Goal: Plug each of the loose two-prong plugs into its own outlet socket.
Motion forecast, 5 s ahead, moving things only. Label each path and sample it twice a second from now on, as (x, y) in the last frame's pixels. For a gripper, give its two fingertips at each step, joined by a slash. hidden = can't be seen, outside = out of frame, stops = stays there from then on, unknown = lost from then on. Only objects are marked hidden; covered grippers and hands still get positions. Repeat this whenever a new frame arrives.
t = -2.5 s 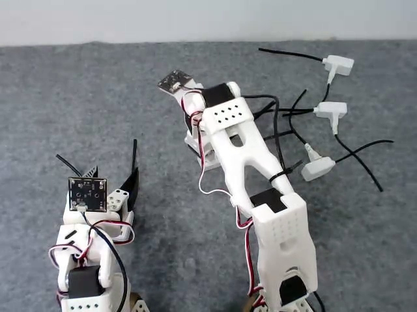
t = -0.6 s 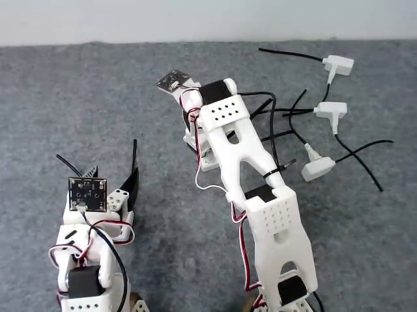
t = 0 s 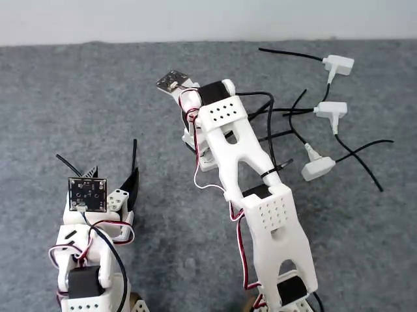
left gripper: (97, 166)/(137, 167) (98, 166)/(139, 167) (99, 166)/(140, 168) (100, 165)/(141, 168) (100, 165)/(141, 168) (100, 165)/(141, 168) (96, 165)/(137, 166) (85, 164)/(127, 163) (43, 173)/(87, 159) (3, 192)/(50, 171) (24, 203)/(69, 193)
right gripper: (201, 159)/(212, 149) (201, 159)/(212, 149) (201, 159)/(212, 149) (201, 160)/(214, 149) (201, 161)/(217, 150) (198, 162)/(219, 149) (194, 160)/(219, 145) (185, 154)/(215, 136) (219, 148)/(250, 126) (273, 170)/(307, 146) (280, 196)/(315, 175)

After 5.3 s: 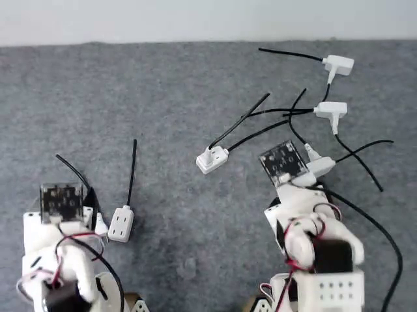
white two-prong plug with curved black cord: (101, 228) (101, 228) (101, 228) (101, 228) (101, 228) (97, 228) (96, 228) (96, 228) (96, 228) (96, 228) (76, 201)
left gripper: (52, 192)/(93, 188) (69, 205)/(104, 196) (80, 224)/(113, 219) (85, 227)/(118, 221) (83, 226)/(118, 217) (74, 232)/(104, 219) (77, 235)/(108, 225) (82, 236)/(114, 231) (86, 234)/(117, 231) (87, 231)/(111, 232) (68, 205)/(89, 203)

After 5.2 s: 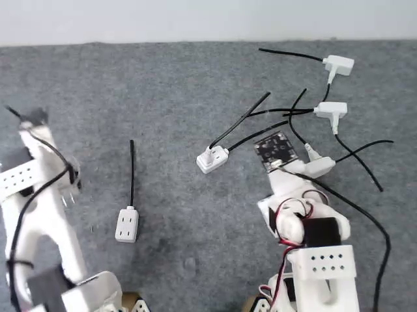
white two-prong plug with curved black cord: (65, 188) (75, 130) (112, 117) (139, 132) (163, 156) (171, 177) (164, 184) (176, 175) (169, 182) (166, 185) (170, 185)
left gripper: (58, 193)/(79, 188) (70, 134)/(95, 131) (105, 111)/(131, 116) (131, 123)/(160, 132) (156, 146)/(182, 158) (166, 166)/(190, 181) (159, 174)/(183, 190) (172, 164)/(194, 180) (166, 172)/(188, 188) (163, 175)/(185, 192) (165, 175)/(188, 192)
right gripper: (275, 199)/(308, 181) (188, 211)/(210, 185) (159, 211)/(171, 189) (155, 209)/(165, 189) (154, 208)/(165, 189) (157, 205)/(168, 185) (162, 201)/(173, 181) (156, 210)/(166, 190) (160, 208)/(170, 188) (160, 206)/(171, 186) (162, 212)/(173, 192)

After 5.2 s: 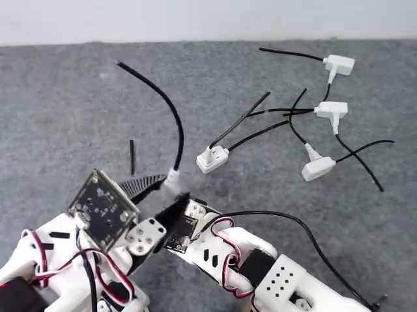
white two-prong plug with curved black cord: (171, 186) (173, 188) (174, 189) (169, 203) (168, 203) (168, 204) (160, 198) (132, 180) (110, 176) (113, 194) (125, 215)
left gripper: (167, 175)/(190, 192) (169, 177)/(192, 194) (170, 179)/(194, 196) (169, 189)/(187, 202) (169, 189)/(187, 202) (169, 189)/(186, 203) (160, 183)/(180, 196) (131, 166)/(151, 174) (104, 171)/(125, 173) (103, 195)/(124, 196) (115, 215)/(134, 217)
right gripper: (162, 216)/(174, 196) (163, 214)/(174, 194) (164, 211)/(175, 190) (166, 203)/(177, 185) (168, 201)/(180, 181) (170, 201)/(182, 183) (170, 201)/(183, 183) (173, 200)/(185, 180) (179, 209)/(193, 185) (183, 215)/(199, 190) (184, 215)/(201, 190)

